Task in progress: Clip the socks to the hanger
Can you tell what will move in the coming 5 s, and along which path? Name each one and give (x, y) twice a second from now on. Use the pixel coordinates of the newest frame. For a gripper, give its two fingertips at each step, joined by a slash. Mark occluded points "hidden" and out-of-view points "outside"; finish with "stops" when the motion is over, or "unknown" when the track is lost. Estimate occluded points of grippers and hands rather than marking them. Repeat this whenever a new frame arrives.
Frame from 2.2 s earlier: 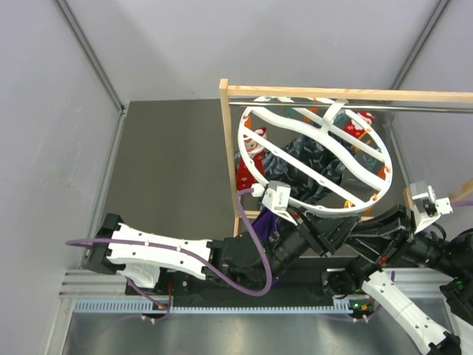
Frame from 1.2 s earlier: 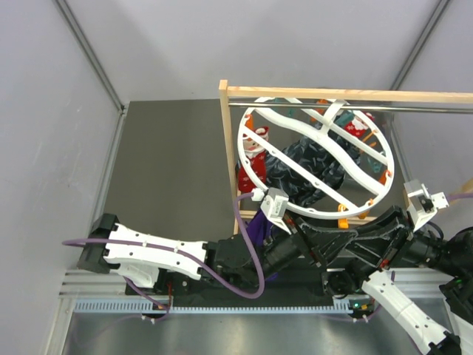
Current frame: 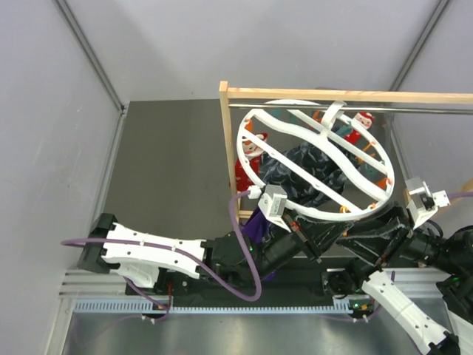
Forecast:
red Santa sock: (353, 131) (353, 131) (353, 131) (353, 131) (353, 131) (353, 131) (352, 131) (351, 133) (350, 133) (355, 155) (351, 197)
white round clip hanger: (316, 159) (309, 156) (303, 155) (291, 152) (287, 150) (288, 149) (288, 148) (287, 147) (287, 148) (287, 145) (289, 143)
orange clip: (344, 223) (338, 224) (331, 224) (319, 222) (316, 220) (317, 220) (317, 220) (314, 220) (314, 220) (313, 218) (315, 216)
wooden rack with metal rail: (350, 149) (349, 148) (347, 148) (337, 148) (332, 148) stops
red Santa sock: (248, 163) (247, 159) (242, 157) (235, 153) (231, 153) (230, 154) (231, 155) (232, 154) (233, 153) stops
purple socks: (259, 242) (260, 243) (256, 241) (251, 243) stops
dark patterned cloth: (307, 171) (306, 171) (303, 171) (293, 168) (291, 167) (291, 166) (291, 166) (291, 165) (292, 165) (291, 164) (293, 161)
robot's left gripper: (347, 219)/(348, 219) (342, 213)/(346, 216) (332, 213)/(337, 216) (320, 211)/(325, 214) (312, 209)/(317, 212) (318, 211)/(323, 214) (317, 211)/(322, 215) (316, 212)/(320, 215) (316, 212)/(320, 216) (314, 210)/(319, 213) (315, 206)/(320, 209)
robot's right gripper: (334, 235)/(334, 228) (356, 233)/(372, 218) (352, 219)/(374, 222) (353, 190)/(368, 198) (361, 178)/(372, 188) (356, 140)/(366, 149) (347, 115)/(360, 123) (345, 123)/(354, 127) (348, 124)/(348, 124) (355, 144)/(355, 144) (361, 180)/(361, 180)

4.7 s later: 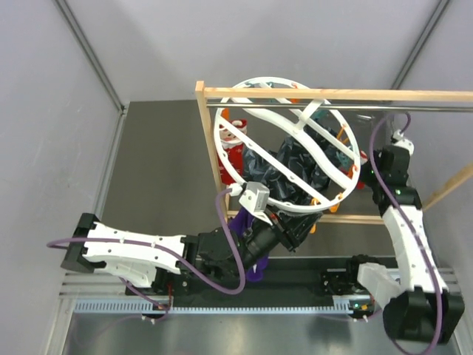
red Santa sock: (358, 170) (347, 215) (339, 247) (333, 271) (335, 265) (335, 262) (334, 260) (330, 259) (326, 258) (325, 256) (326, 253)
white round clip hanger: (287, 144) (291, 141) (295, 141) (298, 142) (295, 142) (294, 142) (295, 141) (296, 141) (297, 142) (299, 140) (302, 139)
orange clip: (313, 217) (315, 215) (317, 214) (316, 215) (311, 215) (310, 214) (311, 214) (313, 214) (314, 214) (313, 211) (310, 207)
red Santa sock: (232, 152) (234, 148) (237, 148) (241, 148) (236, 149) (236, 148) (236, 149) (238, 148) stops
dark patterned cloth: (291, 163) (295, 159) (297, 158) (300, 158) (297, 158) (298, 158) (297, 158) (299, 157) (300, 157) (301, 157) (304, 158)
robot's left gripper: (314, 208)/(319, 211) (316, 205)/(321, 208) (317, 205)/(322, 207) (318, 206)/(323, 209) (312, 207)/(316, 210) (311, 206)/(316, 208) (312, 206)/(317, 209) (315, 206)/(320, 208) (315, 206)/(320, 208) (306, 209)/(319, 213) (300, 209)/(322, 217)
robot's right gripper: (360, 167)/(360, 167) (356, 191)/(356, 191) (342, 225)/(342, 225) (336, 256)/(336, 256) (341, 251)/(341, 251) (343, 247)/(343, 247) (341, 244)/(341, 244) (333, 239)/(333, 239) (330, 236)/(330, 236) (329, 233)/(329, 233) (329, 230)/(329, 230)

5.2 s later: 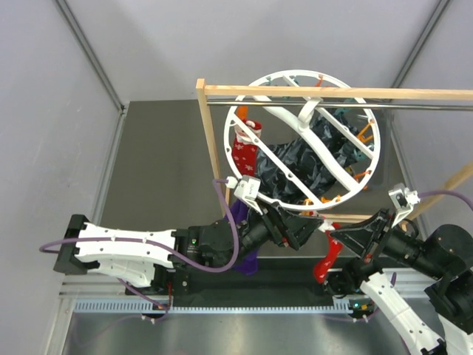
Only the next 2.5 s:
red Santa sock: (327, 251) (328, 243) (328, 235) (329, 230) (330, 227) (325, 227)
white round clip hanger: (302, 140) (304, 142) (302, 153) (304, 157) stops
orange clip: (308, 208) (316, 206) (328, 205) (336, 201) stops
red Santa sock: (246, 149) (244, 151) (238, 161) (238, 176) (234, 180) (234, 177)
purple socks: (243, 237) (248, 239) (263, 243) (275, 250) stops
dark patterned cloth: (306, 159) (303, 160) (301, 166) (298, 165) stops
robot's left gripper: (298, 210)/(320, 219) (301, 226)/(319, 242) (300, 252)/(307, 281) (284, 255)/(277, 295) (196, 208)/(205, 224) (192, 213)/(212, 218)
robot's right gripper: (330, 228)/(330, 228) (331, 225)/(332, 225) (335, 223)/(335, 222) (336, 222)/(339, 221) (338, 220)/(344, 217) (335, 220)/(358, 217)

